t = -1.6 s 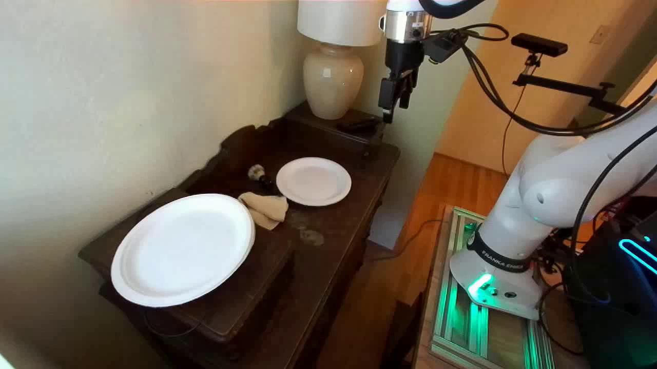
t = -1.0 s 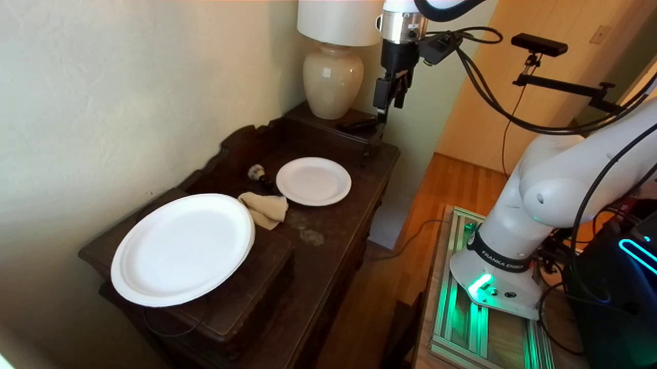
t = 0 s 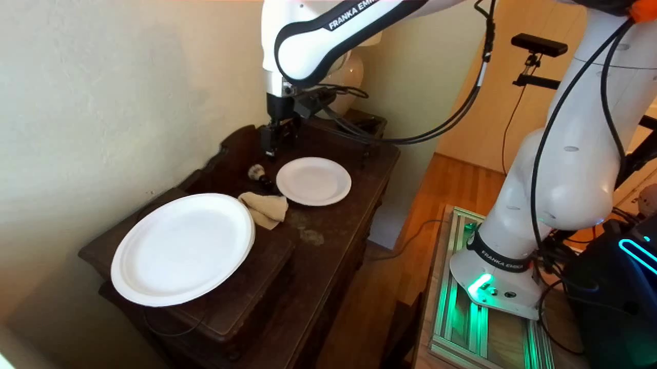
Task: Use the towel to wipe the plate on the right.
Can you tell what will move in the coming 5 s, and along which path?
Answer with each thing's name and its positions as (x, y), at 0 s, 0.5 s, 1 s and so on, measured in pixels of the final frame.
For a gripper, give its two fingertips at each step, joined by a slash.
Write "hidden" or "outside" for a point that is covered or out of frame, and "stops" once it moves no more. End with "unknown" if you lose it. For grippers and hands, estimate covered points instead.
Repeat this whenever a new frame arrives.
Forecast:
gripper: (292, 147)/(275, 161) (265, 161)/(247, 177) (263, 165)/(246, 180) (257, 183)/(240, 198) (251, 192)/(236, 206) (256, 191)/(240, 204) (260, 191)/(245, 203) (257, 195)/(246, 205) (249, 200)/(240, 210) (242, 205)/(241, 206) (255, 187)/(253, 188)

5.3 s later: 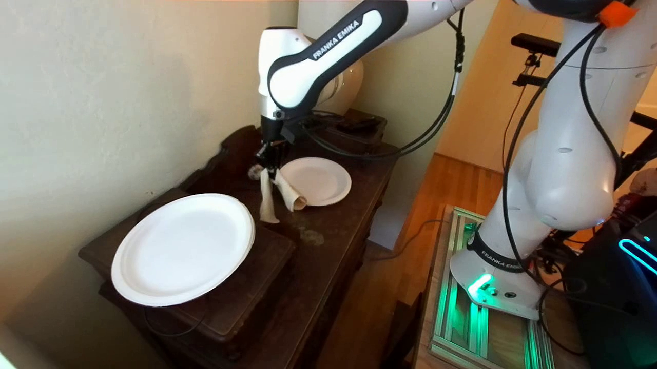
beige towel: (279, 195) (319, 177) (323, 177) (328, 184) (331, 177) (328, 169) (324, 162) (308, 166) (298, 174) (305, 193) (317, 197)
small white paper plate: (313, 181) (313, 181) (313, 181) (313, 181) (317, 180) (319, 175) (320, 172) (314, 174) (311, 180) (317, 194) (318, 195)
gripper: (276, 176)/(274, 177) (319, 158)/(316, 159) (325, 158)/(323, 158) (330, 173)/(327, 173) (336, 172)/(334, 173) (339, 162)/(337, 163) (335, 152)/(333, 153) (313, 153)/(310, 153) (290, 165)/(288, 165) (298, 182)/(296, 182) (314, 182)/(312, 182)

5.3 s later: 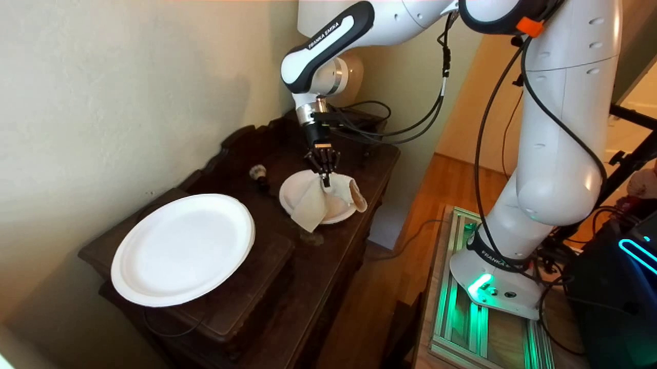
beige towel: (325, 200) (329, 208) (324, 194) (322, 176) (320, 160) (310, 156) (302, 163) (293, 169) (294, 177) (317, 177) (328, 167)
small white paper plate: (318, 196) (318, 197) (312, 183) (309, 173) (308, 167) (304, 166) (302, 168) (299, 171) (300, 175) (308, 176) (313, 173)
gripper: (332, 185)/(330, 186) (340, 198)/(338, 199) (329, 193)/(327, 194) (327, 170)/(325, 171) (329, 156)/(327, 157) (315, 151)/(313, 151) (298, 156)/(296, 157) (285, 168)/(283, 169) (302, 180)/(300, 181) (329, 178)/(327, 179) (338, 165)/(336, 165)

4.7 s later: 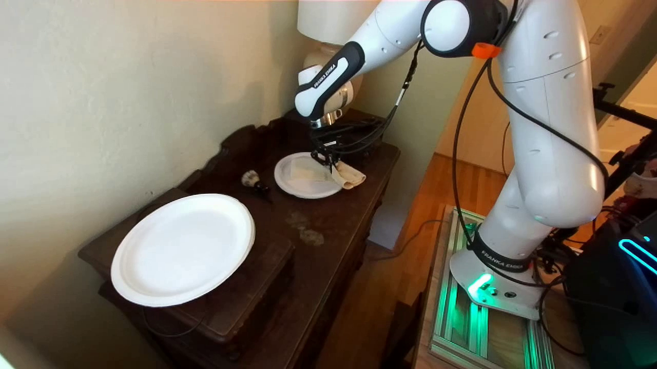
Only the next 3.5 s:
beige towel: (325, 172) (330, 162) (314, 152) (291, 145) (270, 160) (264, 187) (269, 204) (269, 204)
gripper: (335, 172)/(333, 172) (337, 160)/(335, 160) (319, 144)/(317, 144) (296, 134)/(293, 134) (277, 147)/(275, 148) (267, 172)/(263, 174) (273, 167)/(260, 176) (312, 126)/(295, 141)

